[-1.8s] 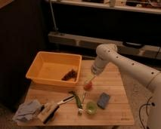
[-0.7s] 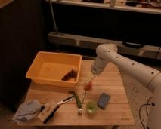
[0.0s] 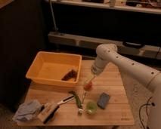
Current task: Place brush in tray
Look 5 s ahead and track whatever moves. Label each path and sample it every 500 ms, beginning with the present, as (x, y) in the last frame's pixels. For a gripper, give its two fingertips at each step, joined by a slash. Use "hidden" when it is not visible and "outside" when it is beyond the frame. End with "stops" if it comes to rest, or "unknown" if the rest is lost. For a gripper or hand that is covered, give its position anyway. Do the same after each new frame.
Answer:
robot's right gripper: (96, 75)/(86, 84) (96, 75)/(86, 84) (92, 74)/(84, 84) (78, 71)/(74, 86) (78, 71)/(74, 86) (74, 71)/(73, 88) (68, 73)/(71, 91) (63, 87)/(69, 103) (64, 92)/(69, 109) (65, 90)/(69, 106) (61, 90)/(65, 106)

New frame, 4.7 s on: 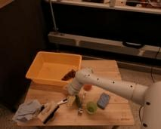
white dish brush with black grip: (57, 103) (57, 103) (57, 103) (57, 103) (58, 102) (59, 103) (61, 101) (68, 84) (71, 72) (63, 68) (57, 69)
robot's right gripper: (64, 90)/(68, 105) (58, 91)/(62, 108) (56, 95)/(61, 111) (57, 97)/(60, 112) (58, 102)/(59, 106) (59, 104)/(59, 105) (61, 100)/(61, 101) (67, 84)/(67, 85) (71, 72)/(71, 73) (63, 69)/(63, 70) (55, 69)/(55, 70)

